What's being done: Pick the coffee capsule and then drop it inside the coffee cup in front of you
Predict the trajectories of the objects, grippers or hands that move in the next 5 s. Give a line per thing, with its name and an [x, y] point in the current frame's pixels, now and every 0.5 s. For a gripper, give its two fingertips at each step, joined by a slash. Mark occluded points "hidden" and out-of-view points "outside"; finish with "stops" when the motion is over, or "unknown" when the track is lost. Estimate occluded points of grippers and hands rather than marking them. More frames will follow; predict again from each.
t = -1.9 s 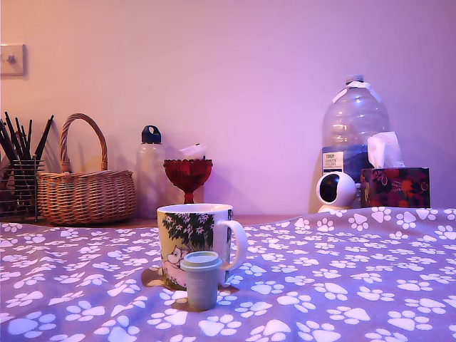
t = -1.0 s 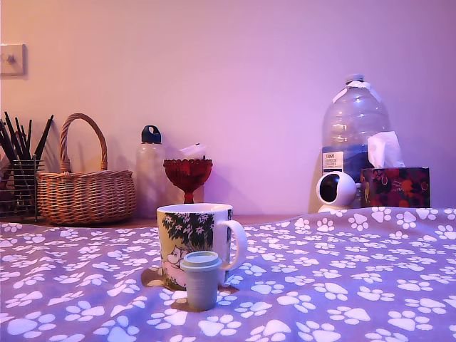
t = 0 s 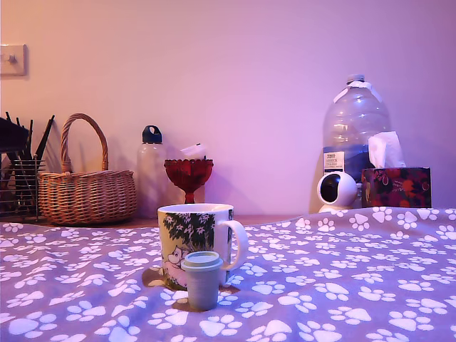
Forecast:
gripper: [14, 143]/[14, 143] [14, 149]/[17, 144] [10, 142]/[24, 122] [10, 141]/[28, 118] [50, 173]/[78, 162] [91, 179]/[124, 174] [114, 199]/[149, 199] [151, 223]/[186, 228] [162, 237]/[202, 236] [164, 264]/[220, 252] [172, 278]/[229, 267]

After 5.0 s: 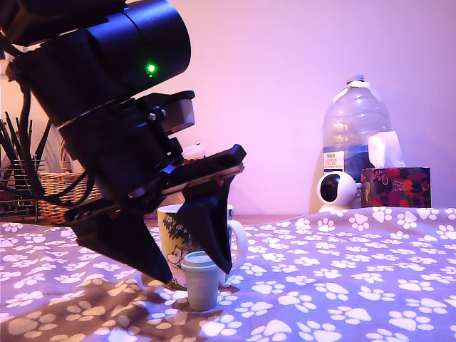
pale green cup-shaped capsule: [202, 280] [202, 280] [207, 281] [209, 283] [191, 246] [175, 204] [168, 170] [174, 167] [196, 184] [196, 203] [194, 212]
gripper: [171, 280]/[228, 269] [187, 298]/[241, 290] [206, 287]/[236, 282] [210, 288]/[239, 282] [192, 278]/[221, 276] [163, 198]/[189, 196] [155, 166]/[179, 163] [175, 161]/[198, 154] [204, 172]/[225, 167] [193, 214]/[215, 214] [193, 214]/[215, 213]

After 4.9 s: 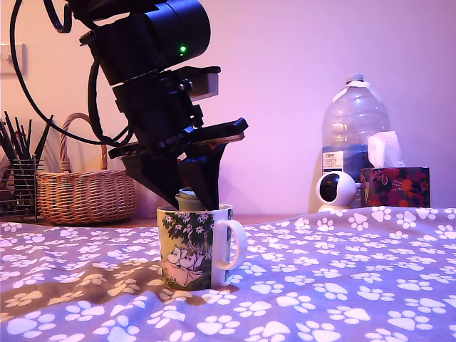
gripper: [193, 214]/[214, 214] [192, 214]/[214, 213] [194, 212]/[216, 212] [186, 213]/[227, 211] [179, 205]/[219, 203] [177, 130]/[189, 127] [142, 108]/[142, 108] [111, 170]/[111, 169] [69, 162]/[69, 162] [73, 147]/[73, 147] [72, 148]/[75, 146]

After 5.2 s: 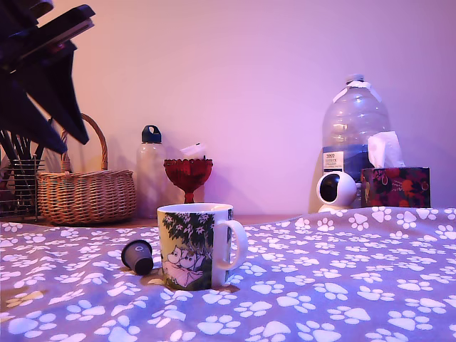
gripper: [64, 151]/[82, 143] [44, 158]/[99, 135] [47, 156]/[101, 132] [59, 152]/[114, 123] [85, 193]/[137, 167] [106, 227]/[157, 199] [106, 239]/[155, 205] [95, 274]/[147, 241] [113, 260]/[159, 234] [115, 234]/[159, 213] [107, 250]/[155, 235]

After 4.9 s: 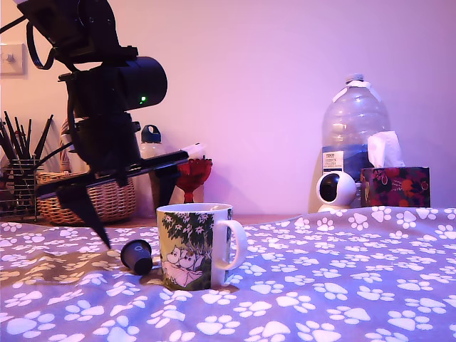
black coffee capsule: [137, 257] [137, 257] [137, 257] [135, 258] [135, 258] [140, 248] [142, 224] [120, 212] [119, 152] [136, 99] [164, 100]
gripper: [113, 248]/[159, 231] [120, 254]/[168, 238] [120, 260]/[165, 245] [119, 264]/[156, 252] [123, 272]/[149, 263] [125, 271]/[150, 264] [131, 234]/[156, 230] [102, 229]/[124, 231] [109, 139]/[128, 138] [132, 109]/[150, 105] [162, 113]/[179, 104]

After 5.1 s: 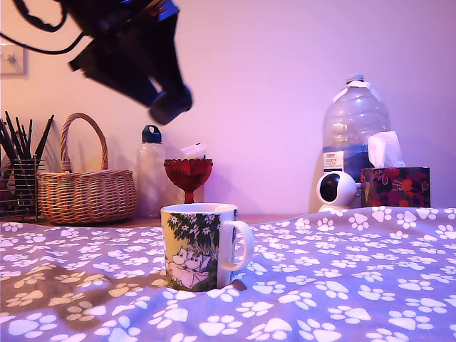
black coffee capsule: [171, 104] [197, 108] [191, 174] [196, 198] [197, 200] [196, 204] [195, 217] [196, 222] stops
gripper: [169, 112]/[186, 103] [194, 123]/[211, 115] [188, 181]/[205, 178] [193, 206]/[210, 205] [193, 207]/[210, 206] [190, 208]/[207, 207] [187, 208]/[204, 208] [173, 208]/[213, 208] [177, 191]/[204, 190] [203, 114]/[204, 114] [149, 83]/[149, 83]

